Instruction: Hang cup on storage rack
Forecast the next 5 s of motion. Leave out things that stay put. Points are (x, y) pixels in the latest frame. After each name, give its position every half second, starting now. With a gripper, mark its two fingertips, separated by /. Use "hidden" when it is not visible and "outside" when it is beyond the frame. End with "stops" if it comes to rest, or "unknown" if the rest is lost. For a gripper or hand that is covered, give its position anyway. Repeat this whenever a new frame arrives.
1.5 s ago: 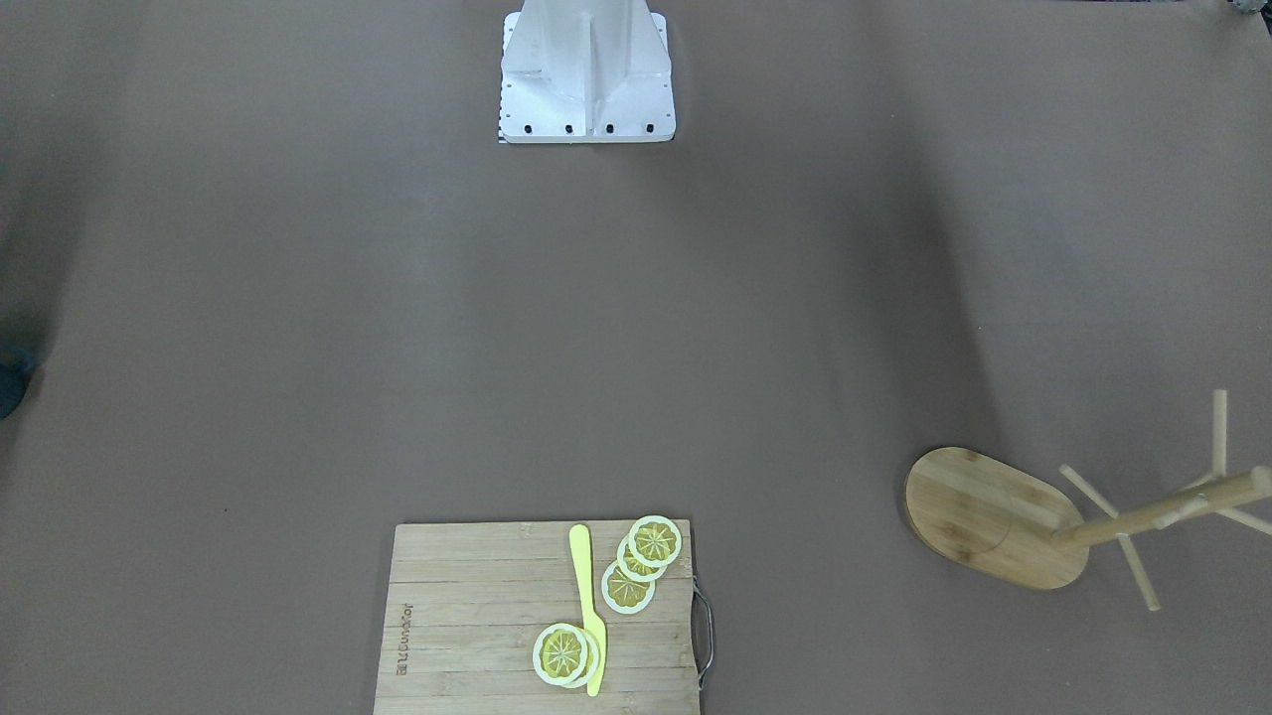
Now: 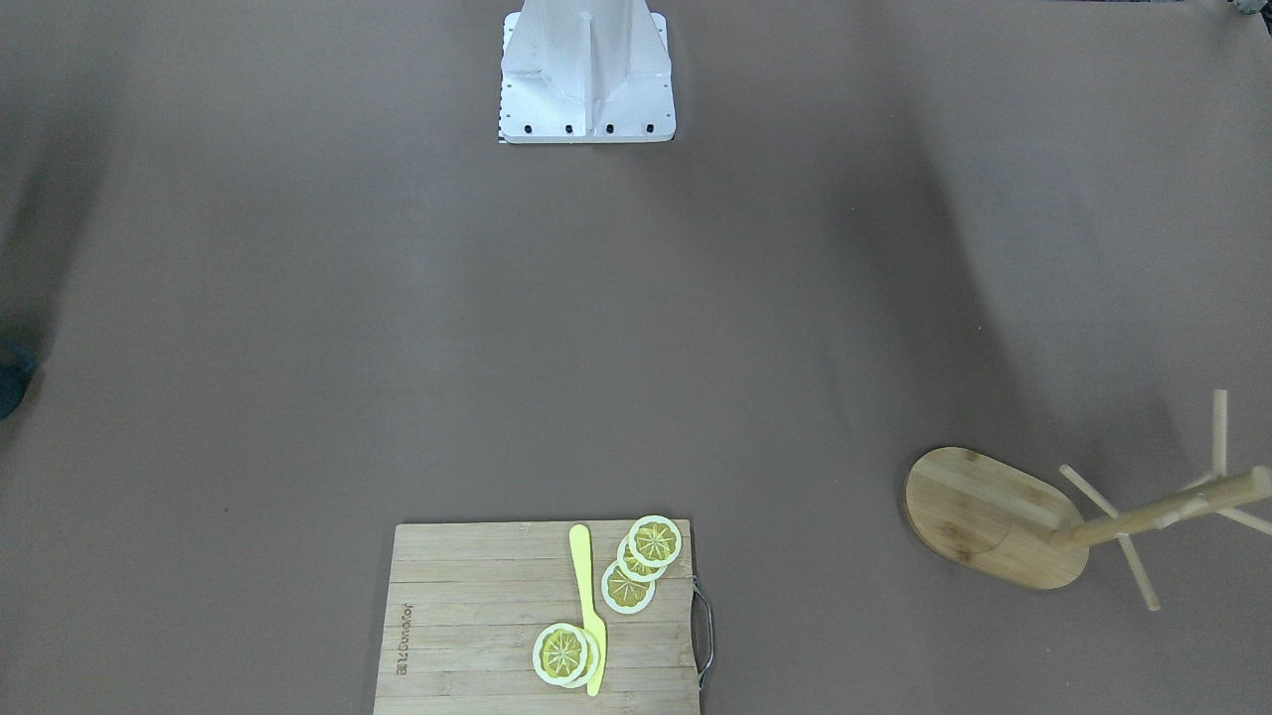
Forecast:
dark teal mug: (4, 381) (4, 381) (4, 381) (4, 381) (4, 381) (4, 381) (68, 377) (205, 368) (341, 359) (471, 324) (571, 274)
robot's left gripper: outside outside outside outside outside outside outside outside outside outside/(1246, 255) (1156, 300)/(1102, 271)
robot's right gripper: outside outside outside outside outside outside outside outside (239, 396)/(236, 397) (451, 331)/(448, 333) (546, 281)/(543, 283)

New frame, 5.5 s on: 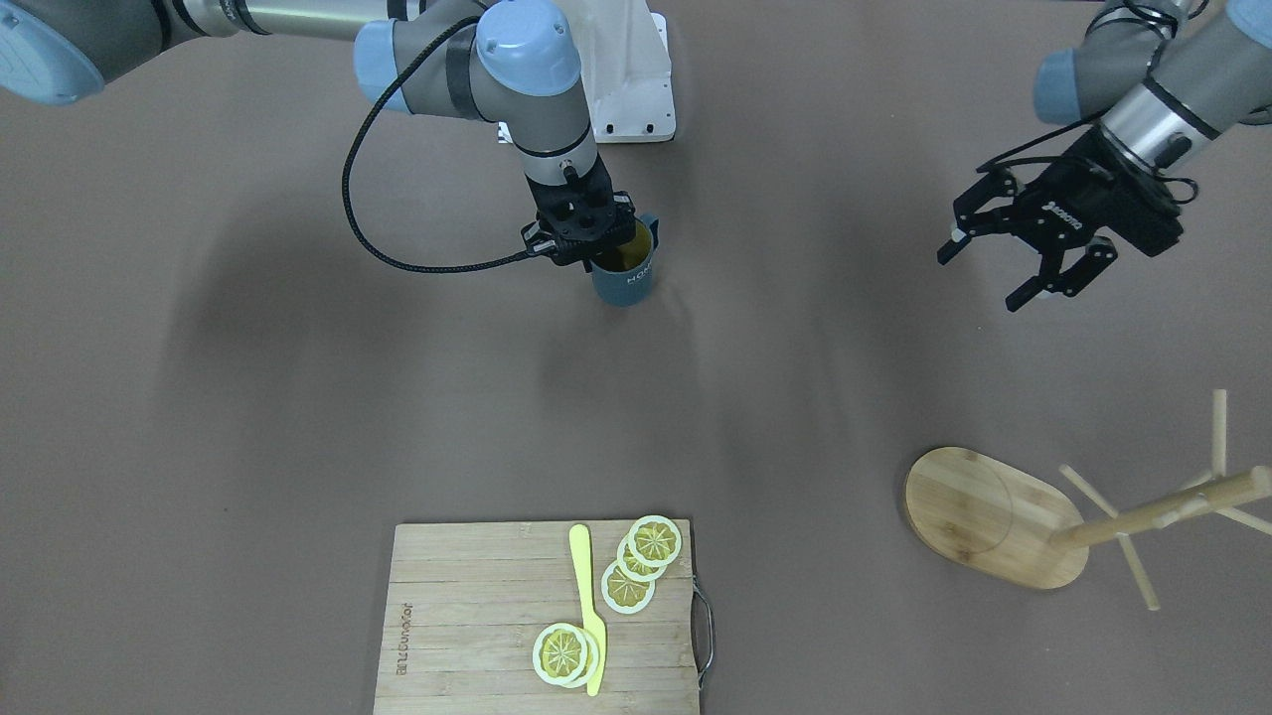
robot's left gripper: (1005, 305)/(942, 261) (886, 281)/(825, 237) (782, 255)/(724, 216) (717, 226)/(661, 190) (693, 212)/(636, 179) (680, 217)/(622, 187) (686, 227)/(628, 199) (671, 230)/(618, 205) (660, 236)/(622, 219) (658, 241)/(628, 228) (652, 240)/(630, 230)
robot's right gripper: (596, 271)/(592, 272) (616, 262)/(584, 274) (530, 282)/(473, 301) (260, 327)/(195, 352) (166, 339)/(97, 364) (98, 342)/(3, 371) outside outside stops

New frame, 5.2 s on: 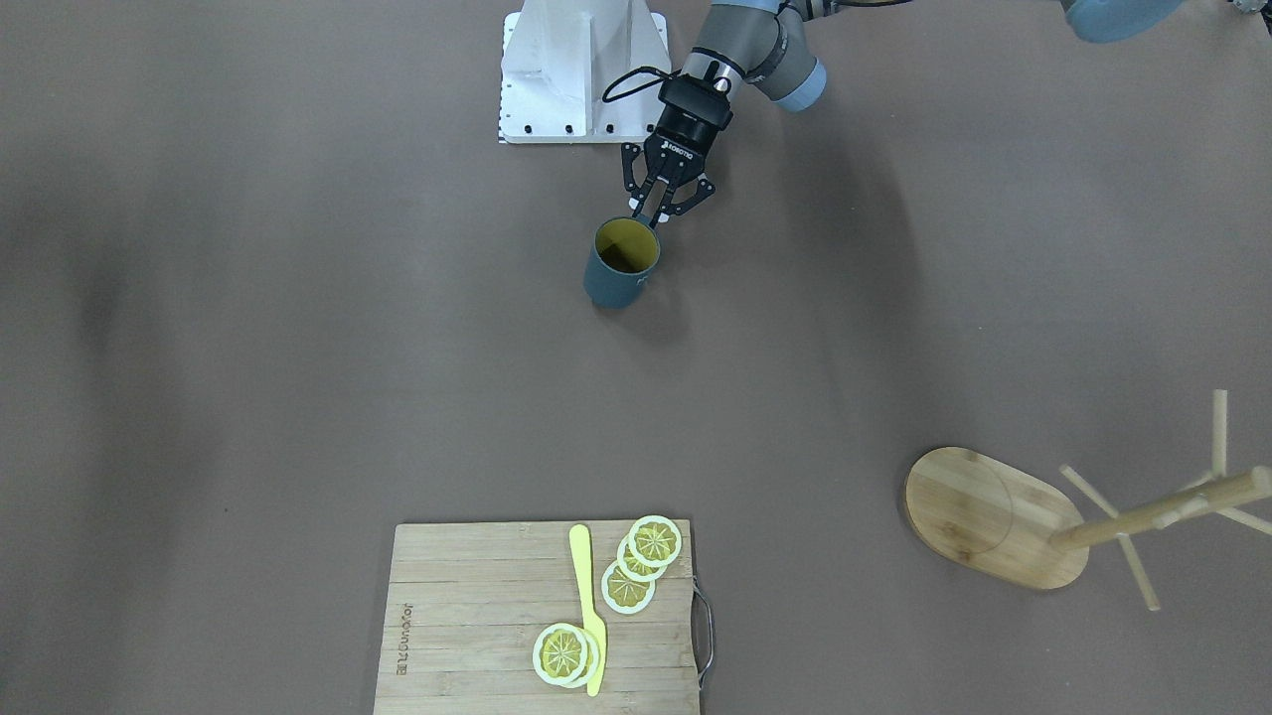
dark teal mug: (622, 262) (609, 250) (684, 298) (769, 354) (878, 413) (993, 465) (1041, 490) (1089, 516) (1126, 531) (1130, 518) (1134, 514)
robot's left gripper: (644, 236)/(631, 229) (634, 227)/(621, 219) (645, 223)/(633, 212) (728, 293)/(721, 283) (875, 358)/(878, 355) (984, 408)/(1001, 409) (1036, 432)/(1058, 434) (1078, 457)/(1104, 460) (1102, 466)/(1128, 469) (1109, 455)/(1134, 458) (1112, 448)/(1136, 452)

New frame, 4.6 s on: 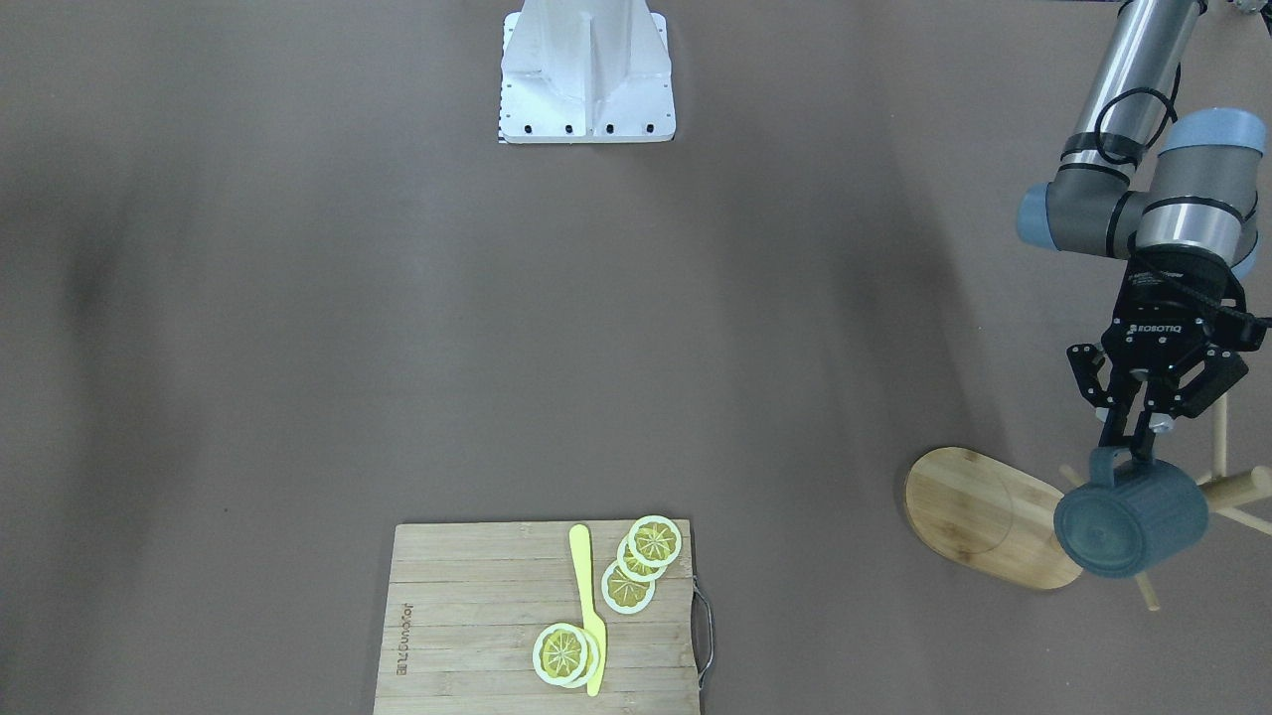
robot's left gripper: (1109, 453)/(1134, 457) (1113, 448)/(1137, 451) (1102, 440)/(1147, 446) (1073, 392)/(1172, 402) (1091, 348)/(1153, 339) (1149, 339)/(1156, 318) outside/(1224, 348) outside outside outside outside

